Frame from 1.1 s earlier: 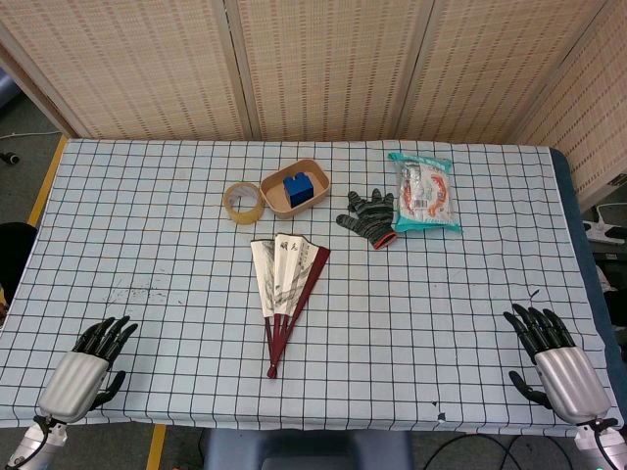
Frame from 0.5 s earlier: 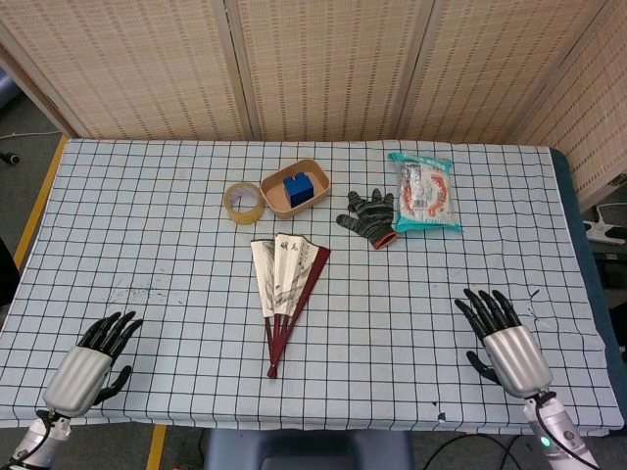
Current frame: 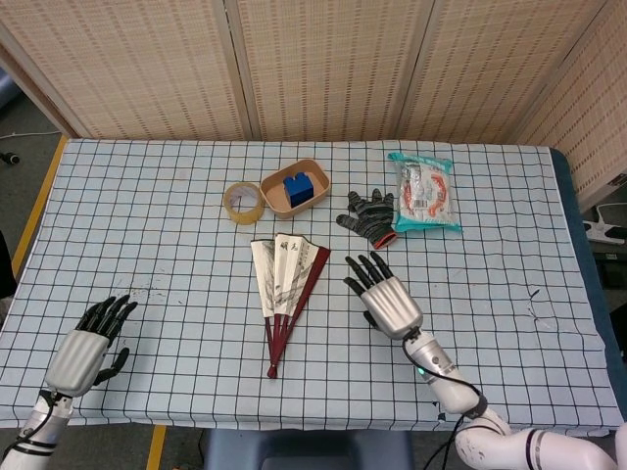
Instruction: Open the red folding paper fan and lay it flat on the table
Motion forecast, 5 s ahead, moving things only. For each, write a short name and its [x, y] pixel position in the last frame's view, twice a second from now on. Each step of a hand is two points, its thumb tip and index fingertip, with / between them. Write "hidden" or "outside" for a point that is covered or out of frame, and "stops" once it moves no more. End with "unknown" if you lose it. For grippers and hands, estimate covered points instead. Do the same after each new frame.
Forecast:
red folding paper fan: [285, 289] [285, 289] [285, 289] [285, 292] [282, 299] [268, 302] [247, 302] [223, 306] [218, 303] [221, 301] [243, 288]
left hand: [126, 349]/[136, 303] [122, 333]/[129, 288] [118, 332]/[125, 287] [116, 332]/[123, 287] [120, 333]/[129, 292] [138, 330]/[145, 293] [166, 315]/[170, 283] [200, 307]/[200, 272] [206, 305]/[207, 288] [201, 299]/[199, 291] [198, 297]/[193, 284]
right hand: [365, 312]/[345, 280] [308, 300]/[301, 283] [293, 308]/[285, 289] [290, 310]/[283, 293] [284, 313]/[278, 298] [268, 311]/[267, 302] [239, 306]/[241, 297] [214, 308]/[218, 301] [212, 306]/[215, 299] [218, 299]/[224, 293] [247, 282]/[253, 276]

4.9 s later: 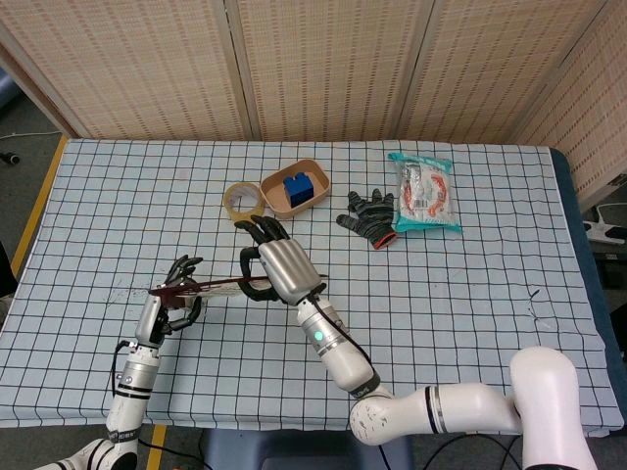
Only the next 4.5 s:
red folding paper fan: [241, 289] [250, 284] [257, 289] [264, 282] [272, 283] [282, 306] [300, 324] [334, 328] [371, 326] [369, 328]
left hand: [199, 298]/[195, 285] [193, 297]/[187, 282] [192, 299]/[181, 280] [187, 299]/[171, 265] [180, 302]/[161, 258] [173, 315]/[158, 260] [175, 334]/[176, 280] [162, 330]/[168, 287] [136, 325]/[138, 280] [138, 332]/[139, 284]
right hand: [241, 283]/[246, 277] [273, 276]/[279, 270] [293, 270]/[299, 264] [306, 265]/[312, 259] [318, 272]/[324, 267] [336, 315]/[339, 308] [375, 355]/[374, 346] [403, 369]/[392, 350] [444, 368]/[431, 340] [467, 381]/[432, 323]

